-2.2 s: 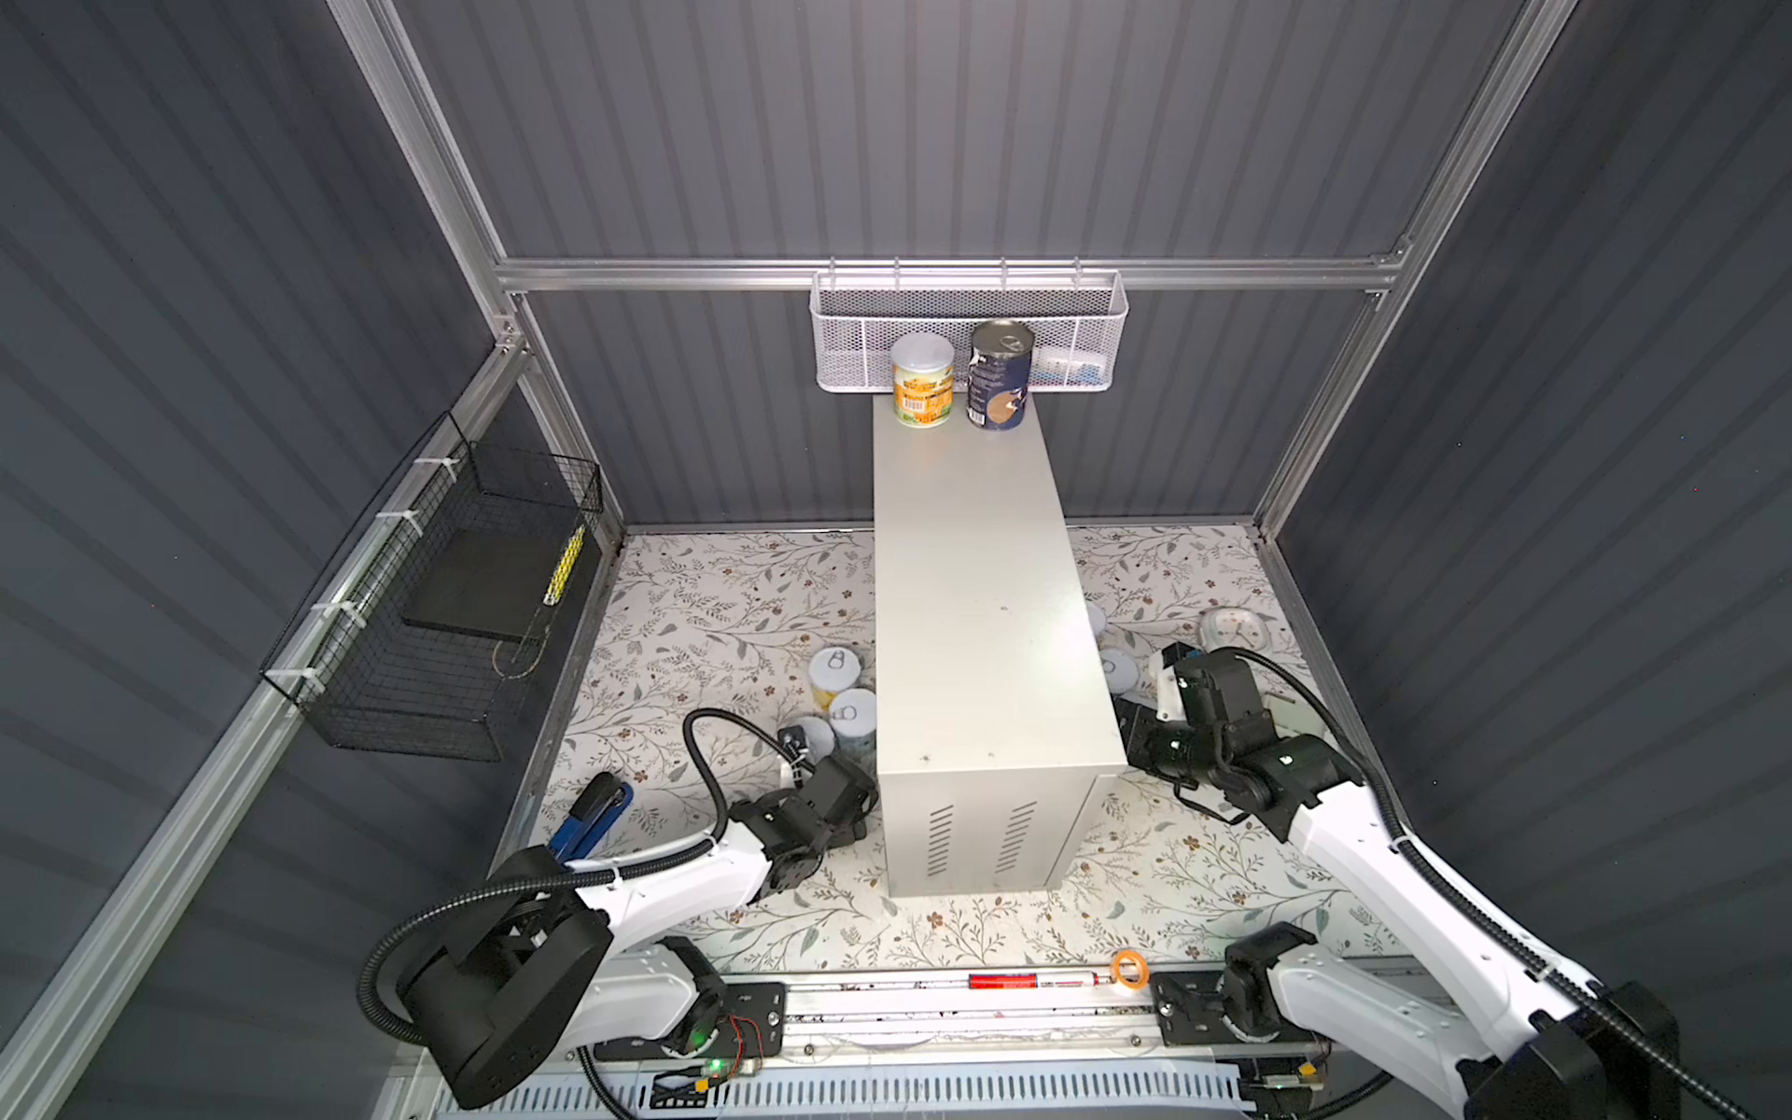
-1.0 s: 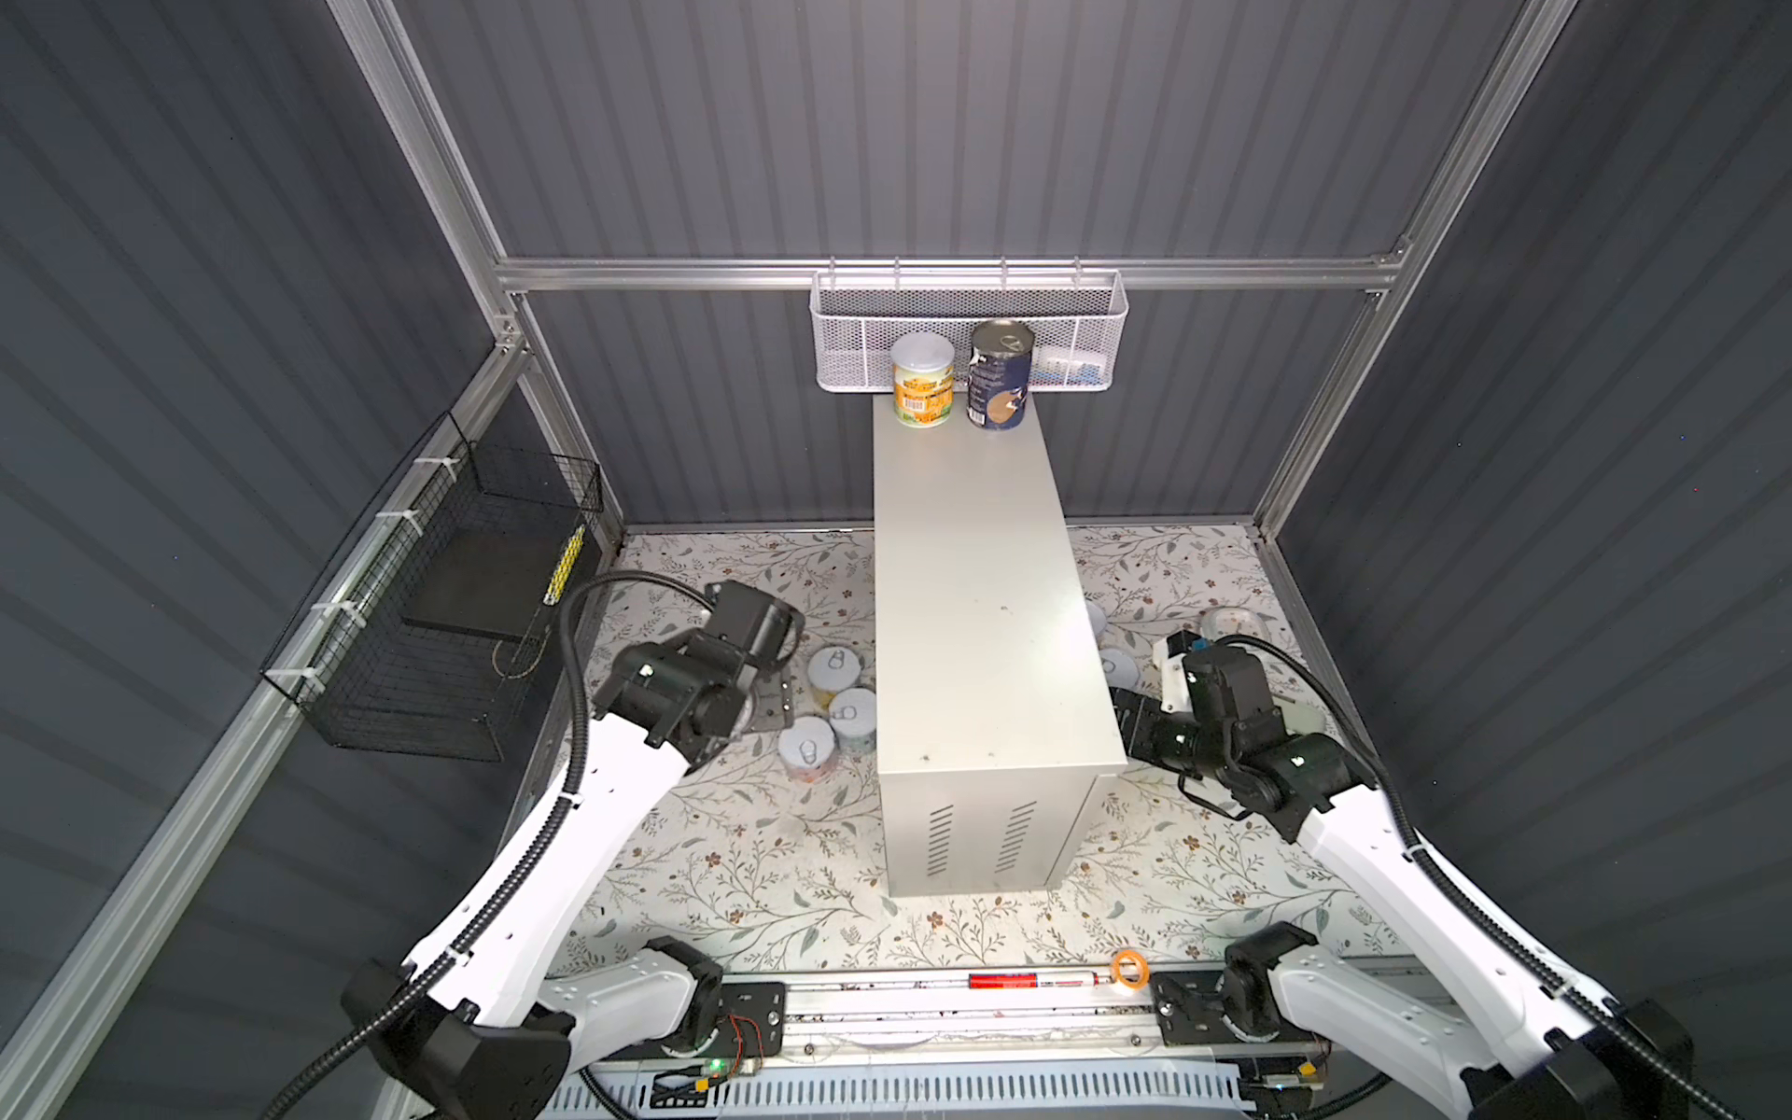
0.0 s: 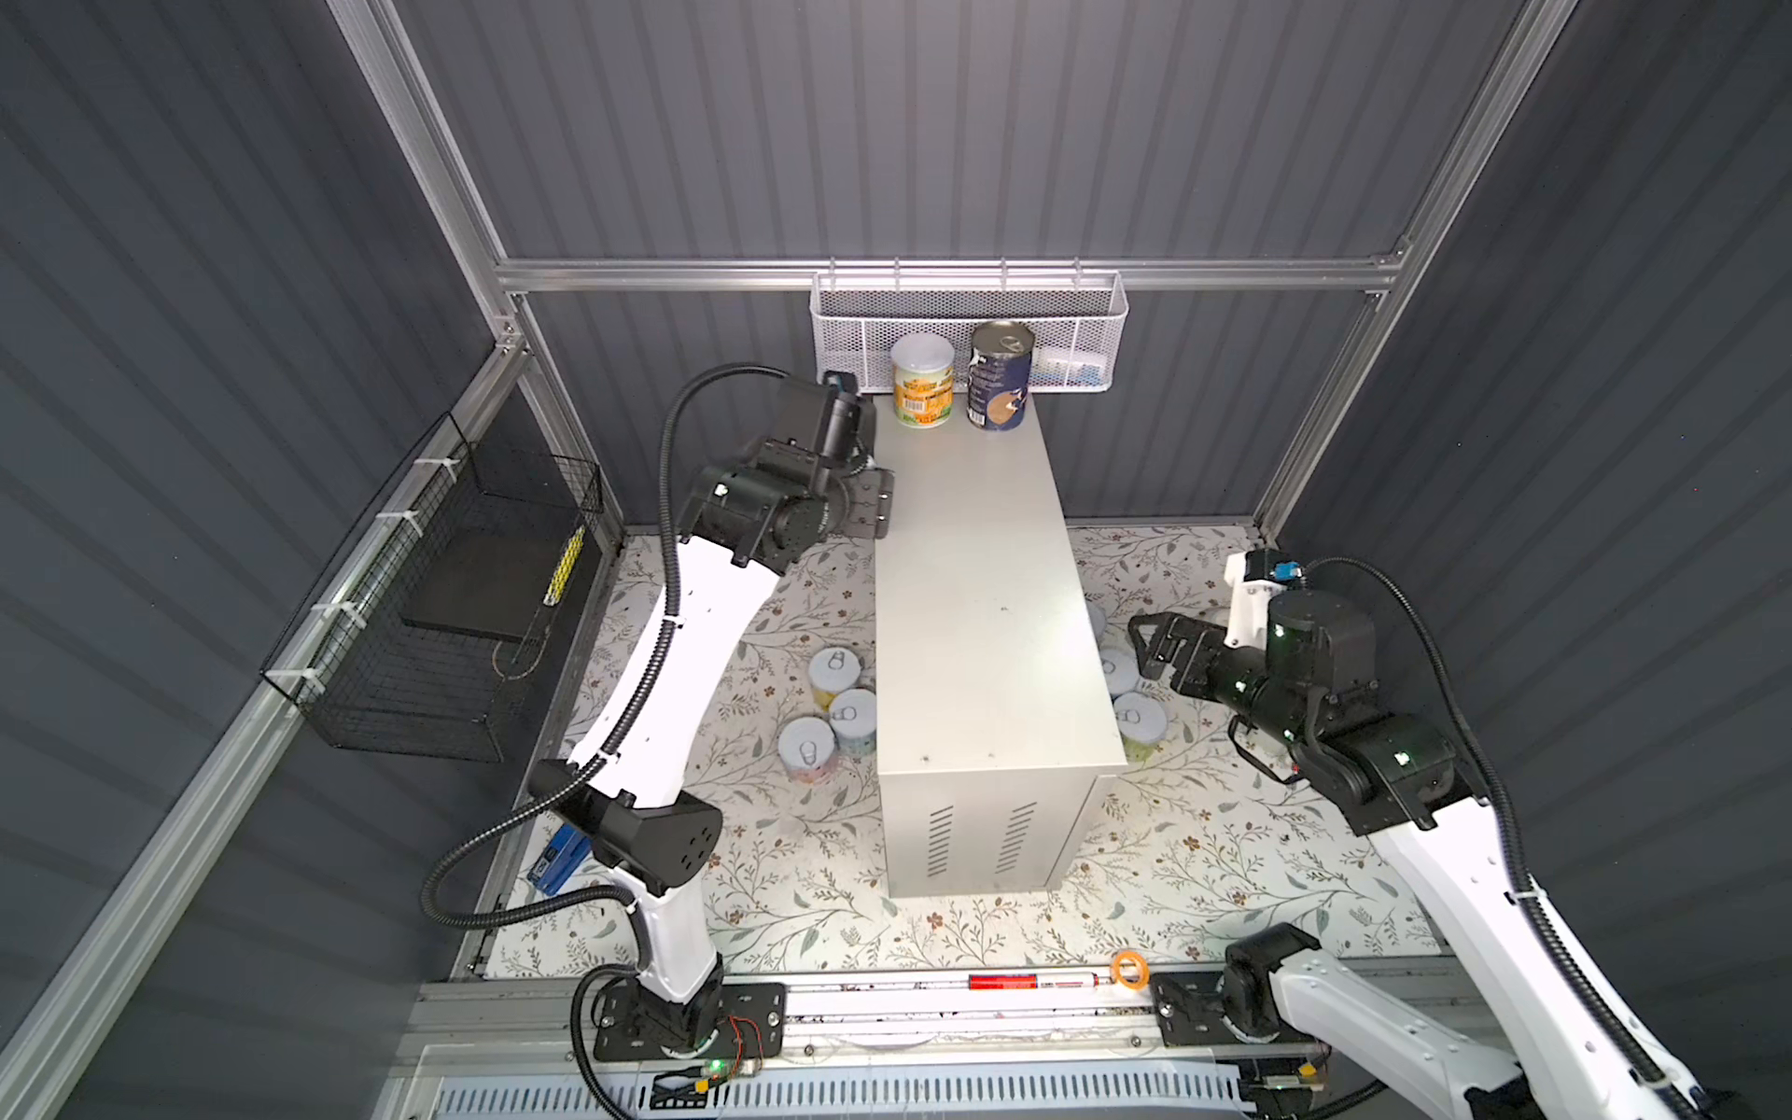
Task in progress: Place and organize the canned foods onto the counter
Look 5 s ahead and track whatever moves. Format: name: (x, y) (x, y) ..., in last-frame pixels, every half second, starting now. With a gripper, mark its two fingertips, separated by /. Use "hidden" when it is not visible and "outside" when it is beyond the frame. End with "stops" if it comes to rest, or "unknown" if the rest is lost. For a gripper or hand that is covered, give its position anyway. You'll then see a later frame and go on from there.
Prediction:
light blue can: (854, 501) (909, 504) (921, 496) (923, 491) (924, 489) (924, 484) (927, 482) (935, 465) (929, 442) stops
left gripper: (876, 482)/(890, 521) (937, 484)/(946, 526) (951, 477)/(960, 519) (964, 469)/(974, 513) (948, 459)/(961, 508) (899, 488)/(904, 527) (923, 506)/(923, 545) (934, 498)/(937, 535) (918, 476)/(921, 512) (918, 465)/(922, 502) (896, 488)/(902, 524)

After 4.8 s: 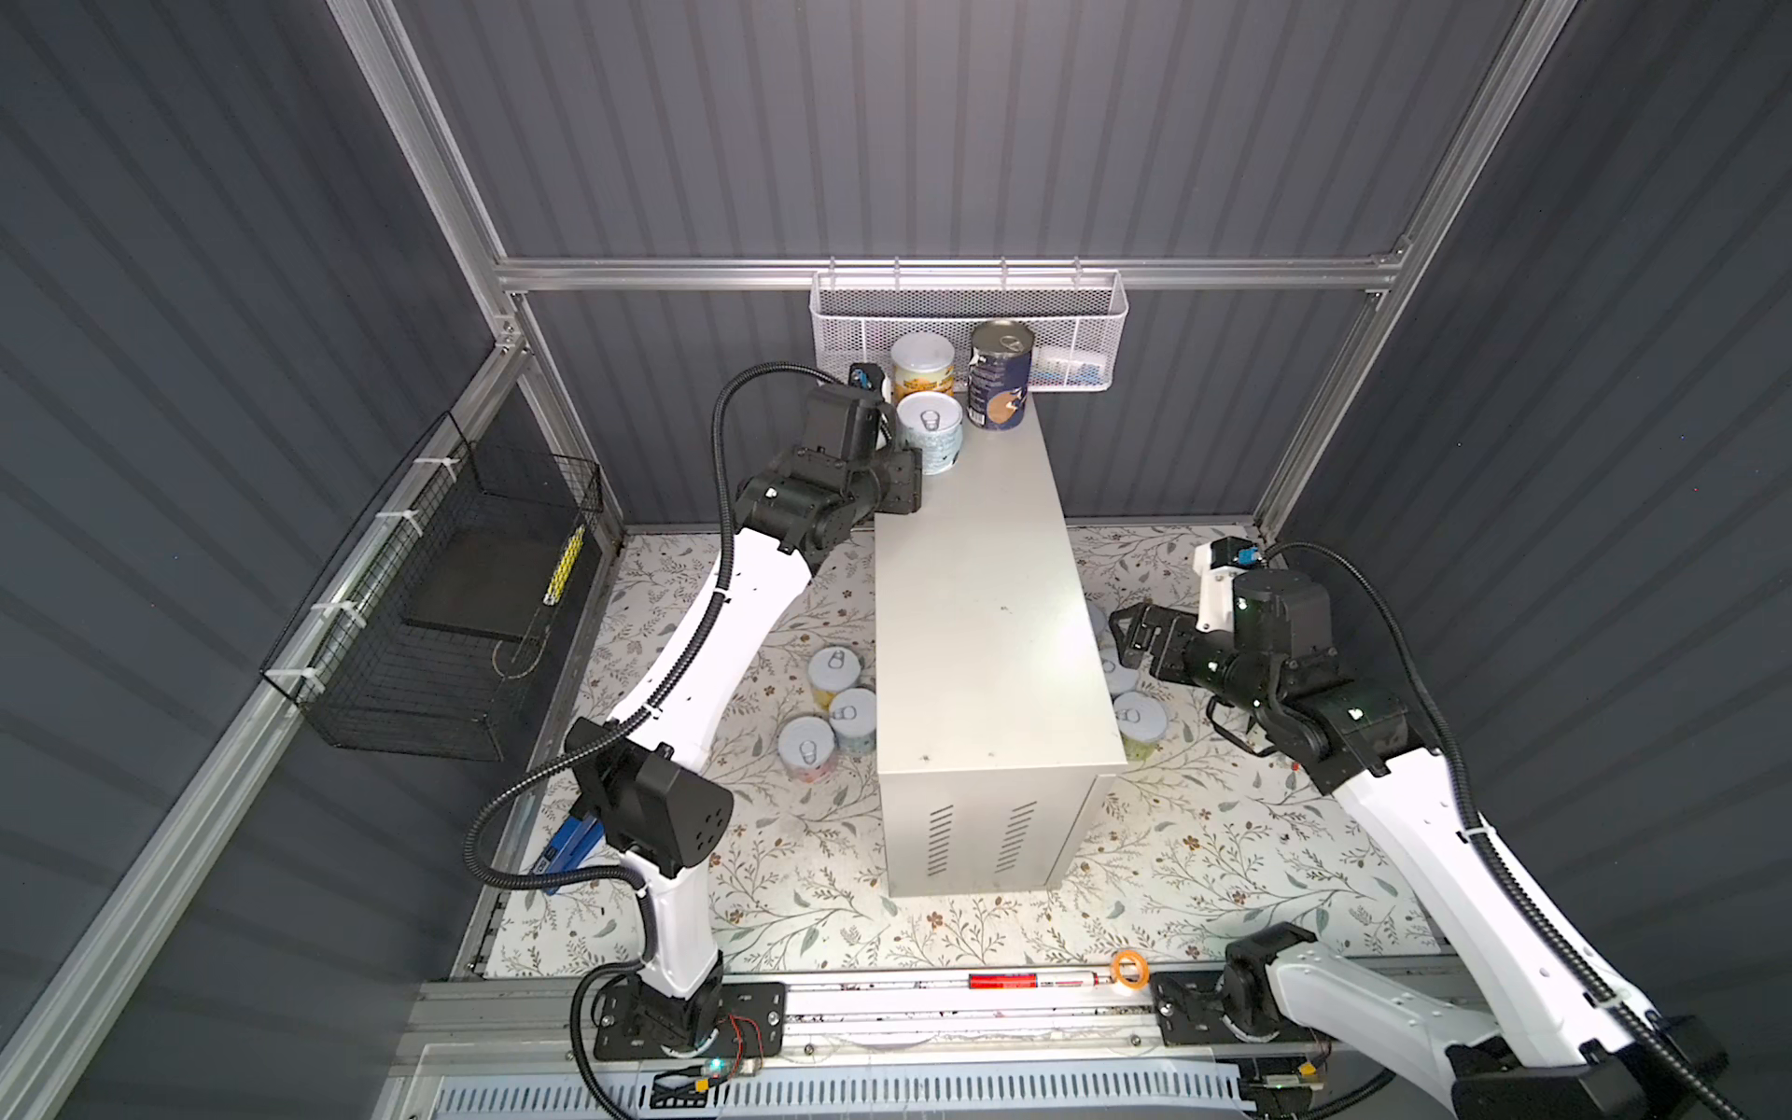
left gripper: (913, 462)/(918, 498) (871, 527)/(876, 563) (832, 619)/(839, 655) (813, 707)/(823, 740) (821, 714)/(830, 747) (829, 712)/(837, 746) (833, 710)/(841, 744) (835, 708)/(843, 741) (837, 706)/(846, 739) (831, 684)/(839, 718) (821, 655)/(830, 691)
right gripper: (1109, 616)/(1117, 655) (1112, 667)/(1119, 704) (1119, 722)/(1121, 758) (1119, 758)/(1116, 794) (1102, 752)/(1100, 789) (1093, 743)/(1094, 785) (1086, 738)/(1088, 783) (1081, 737)/(1084, 780) (1084, 738)/(1087, 775) (1119, 731)/(1119, 768) (1142, 615)/(1144, 657)

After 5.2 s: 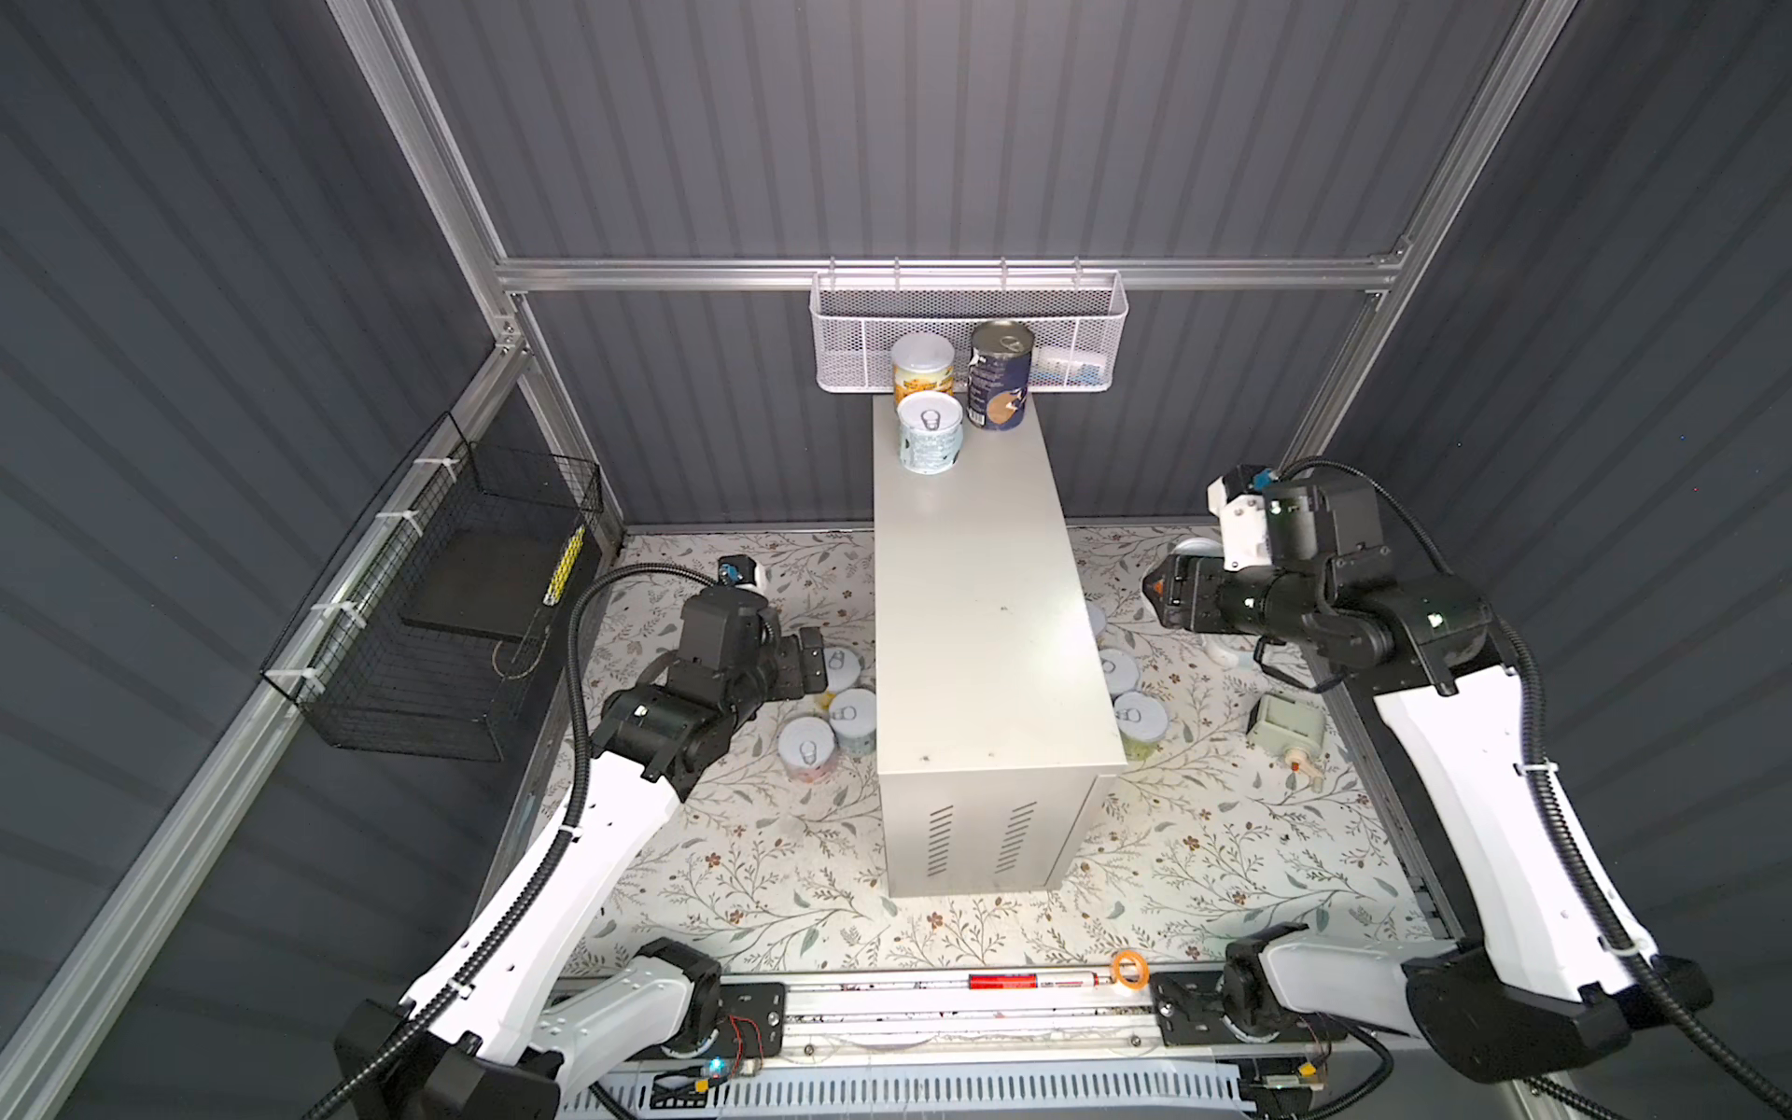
white and orange can: (1184, 580) (1123, 539) (1051, 530) (1034, 522) (1023, 523) (1023, 524) (1024, 524) (1025, 524) (1022, 510) (1015, 475) (1004, 451)
left gripper: (818, 644)/(826, 680) (848, 612)/(853, 648) (853, 616)/(856, 652) (854, 626)/(857, 662) stops
right gripper: (1151, 568)/(1154, 613) (1094, 530)/(1100, 576) (1021, 519)/(1029, 567) (1004, 511)/(1014, 558) (988, 502)/(994, 552) (1010, 529)/(1023, 578) (1039, 561)/(1059, 609) (1042, 573)/(1064, 619) (1018, 544)/(1033, 587) (1007, 497)/(1019, 537) (996, 462)/(1007, 501)

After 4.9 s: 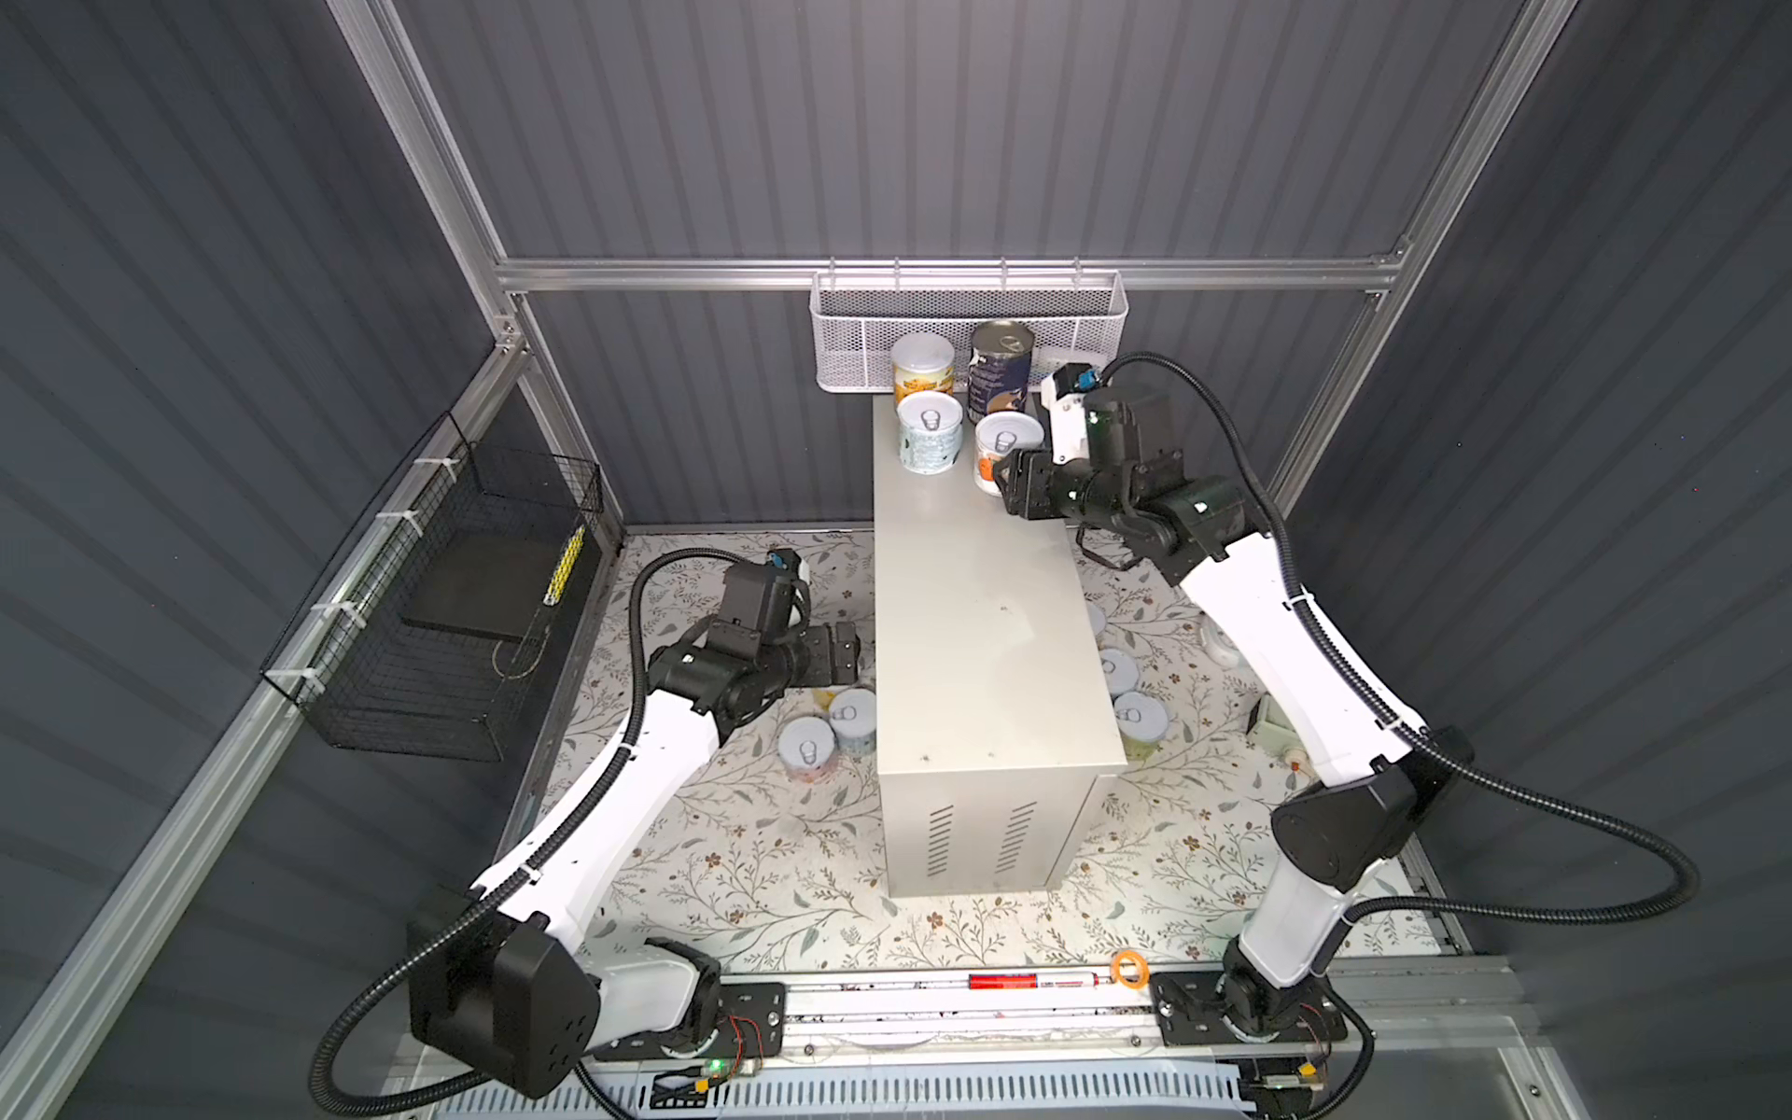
left gripper: (854, 638)/(860, 672) (852, 634)/(856, 668) (849, 631)/(852, 665) (835, 654)/(839, 689) (812, 698)/(820, 734) (807, 732)/(817, 767) (829, 746)/(840, 780) (847, 748)/(861, 783) (826, 726)/(856, 765) (814, 720)/(850, 756) (812, 720)/(846, 753)
right gripper: (997, 465)/(1008, 504) (993, 453)/(1002, 490) (991, 446)/(1000, 484) (1060, 486)/(1067, 526) (1111, 603)/(1117, 642) (1108, 672)/(1113, 708) (1099, 675)/(1105, 711) (1091, 671)/(1096, 708) stops

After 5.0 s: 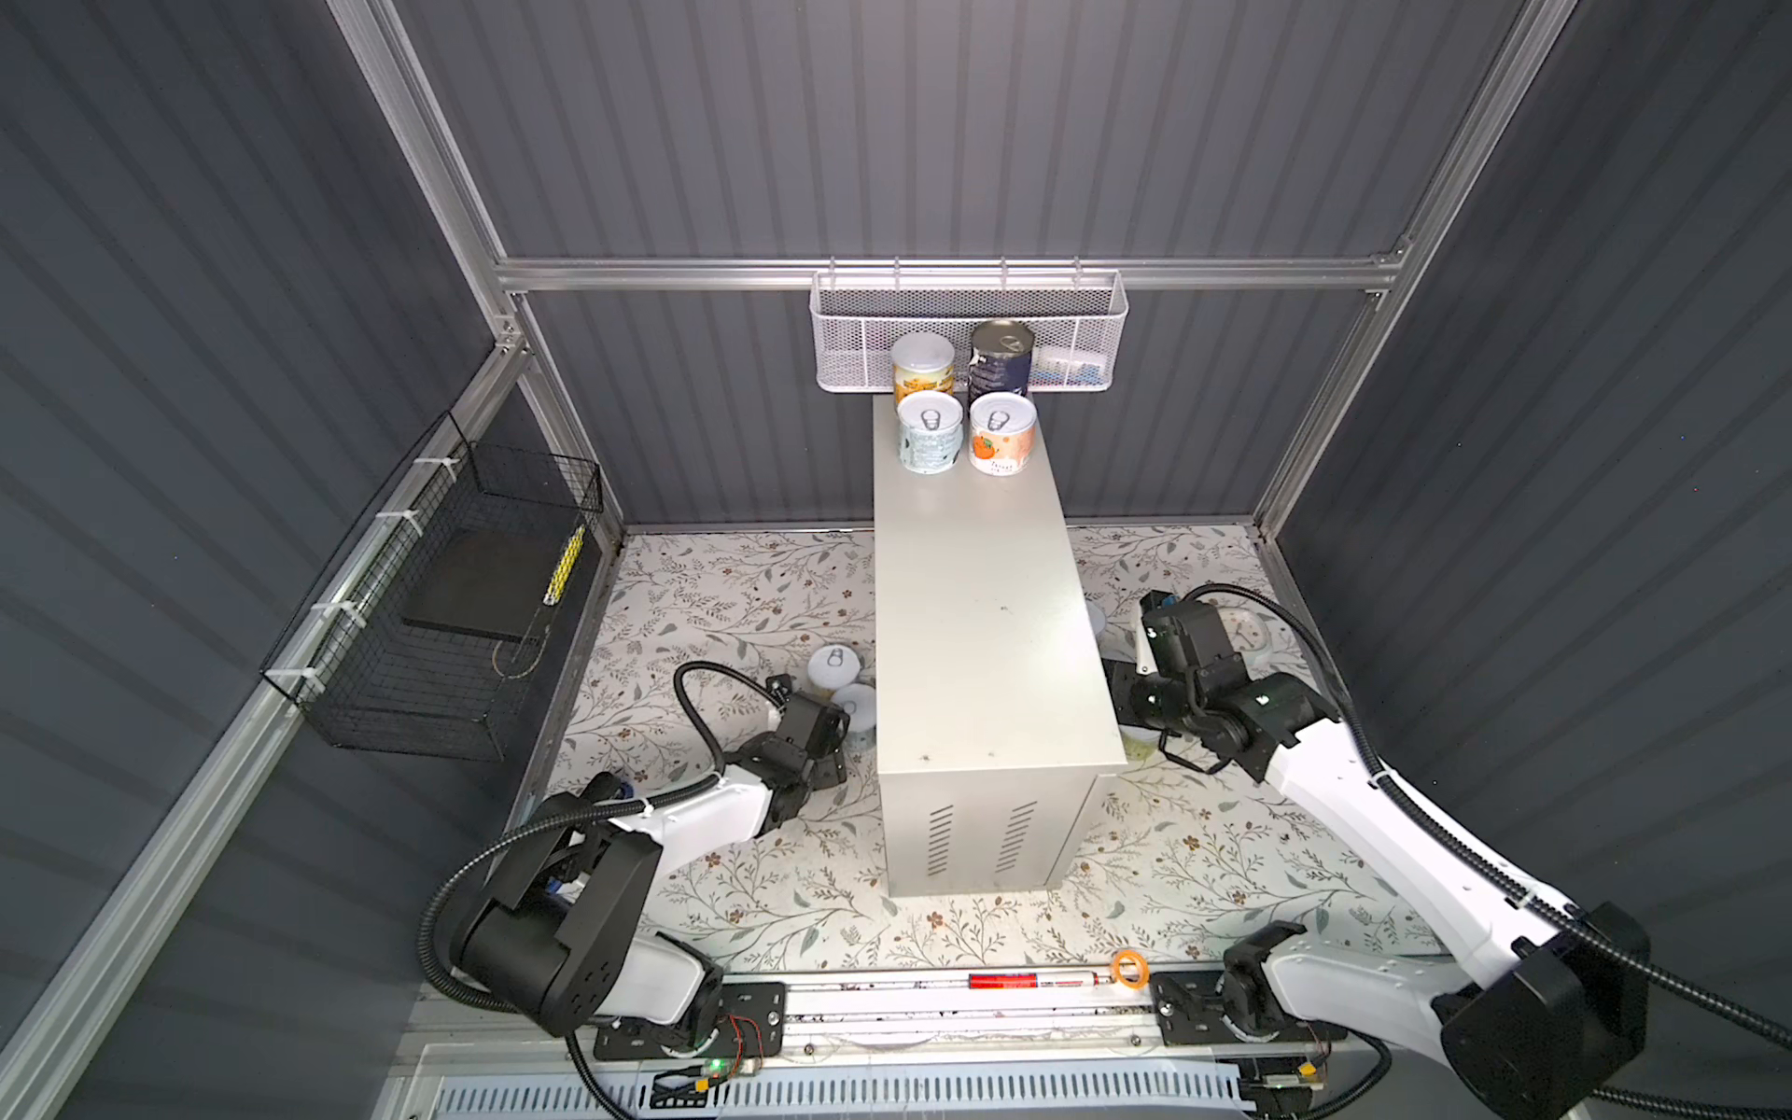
pink can: hidden hidden (787, 490) (832, 475) (888, 493) (904, 493) (916, 492) (919, 489) (920, 487) (923, 482) (929, 473)
left gripper: (812, 720)/(846, 753) (804, 646)/(832, 686) (813, 514)/(832, 555) (862, 474)/(875, 516) (921, 484)/(930, 526) (936, 482)/(944, 525) (950, 474)/(958, 520) (952, 482)/(957, 531) (940, 499)/(939, 543) stops
right gripper: (1081, 669)/(1086, 706) (1095, 665)/(1098, 703) (1118, 659)/(1116, 698) (1129, 657)/(1127, 696) (1134, 655)/(1134, 694) (1134, 656)/(1134, 695) (1134, 658)/(1134, 697) (1133, 658)/(1133, 697) (1127, 658)/(1127, 697) stops

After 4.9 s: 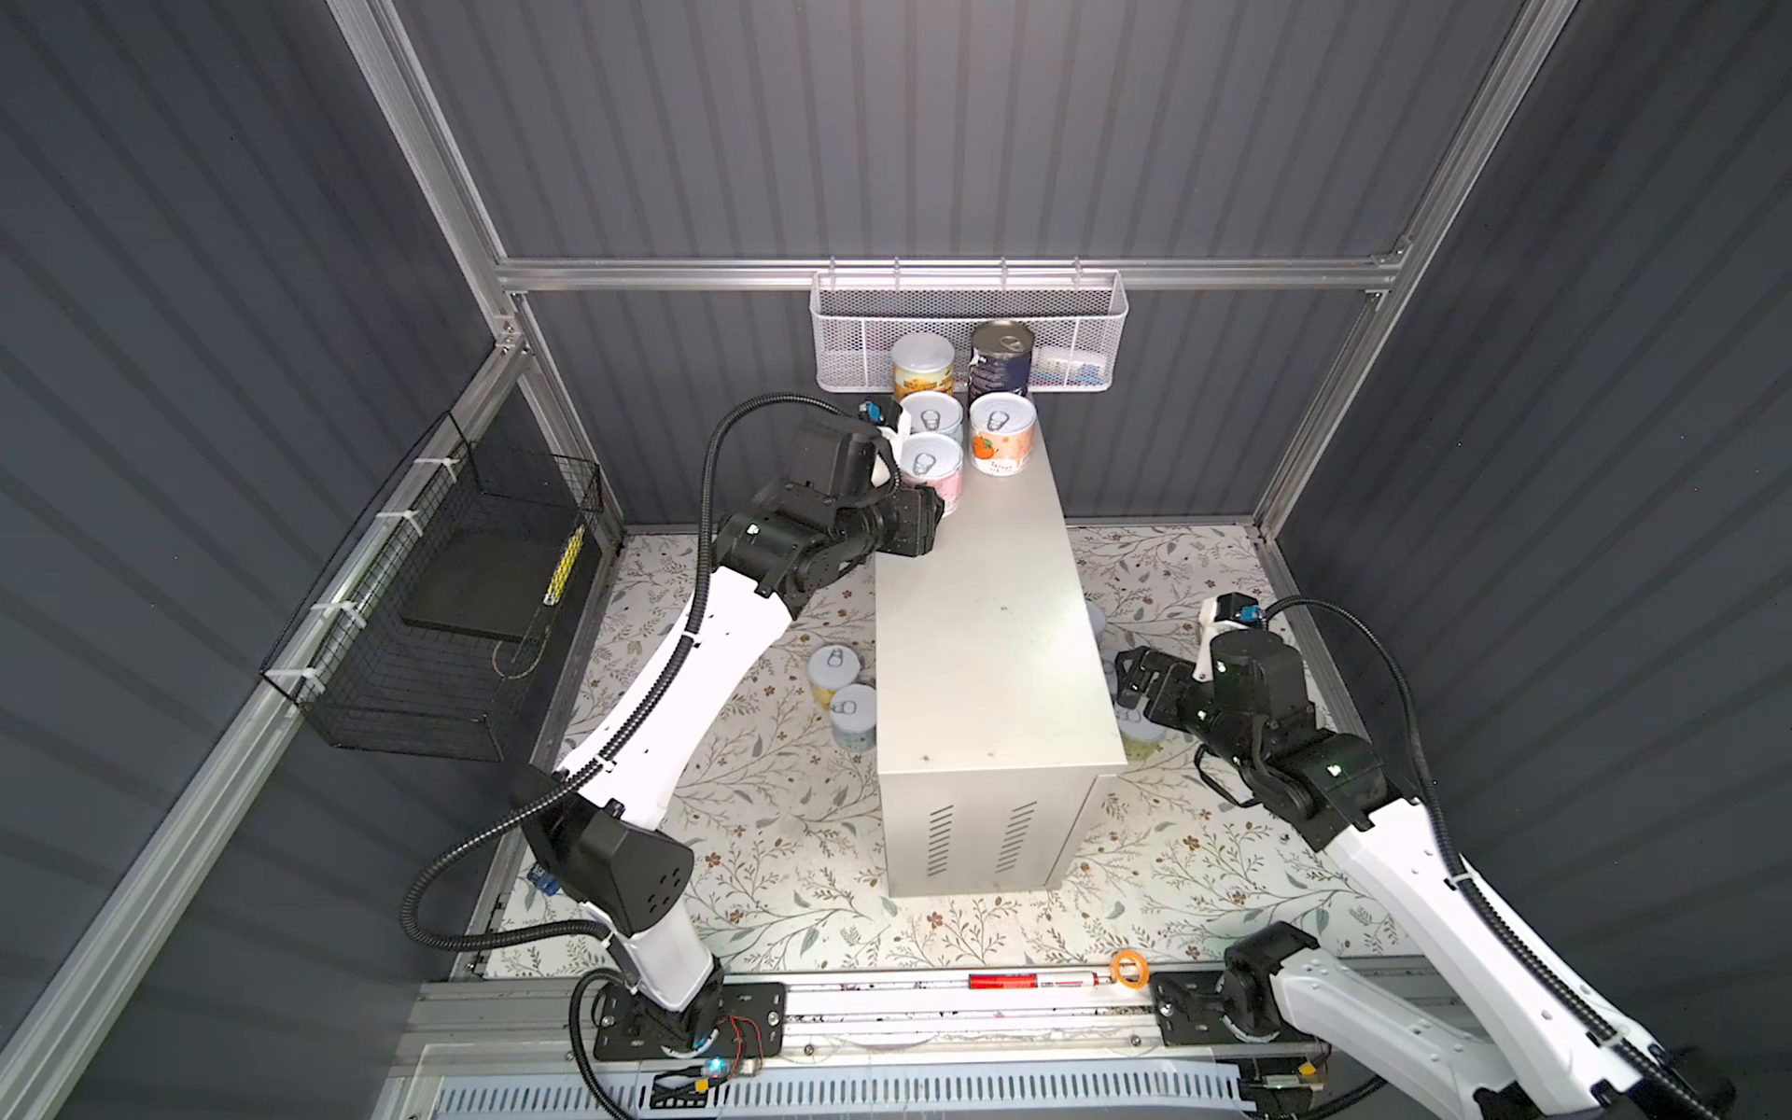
light green can: (1137, 725) (1137, 725) (1137, 725) (1137, 725) hidden hidden hidden hidden hidden (1170, 580) (1125, 553)
left gripper: (938, 501)/(932, 540) (944, 518)/(938, 560) (880, 582)/(880, 621) (831, 640)/(836, 676) (840, 663)/(845, 700) (848, 661)/(856, 695) (852, 659)/(859, 693) (854, 658)/(860, 692) (848, 654)/(854, 690) stops
right gripper: (1117, 658)/(1117, 697) (1117, 658)/(1117, 697) (1126, 675)/(1125, 713) (1131, 692)/(1130, 730) (1116, 703)/(1121, 747) (1109, 698)/(1117, 745) (1107, 697)/(1115, 741) (1106, 697)/(1114, 736) (1136, 667)/(1138, 706) (1146, 600)/(1151, 642) (1097, 538)/(1107, 584)

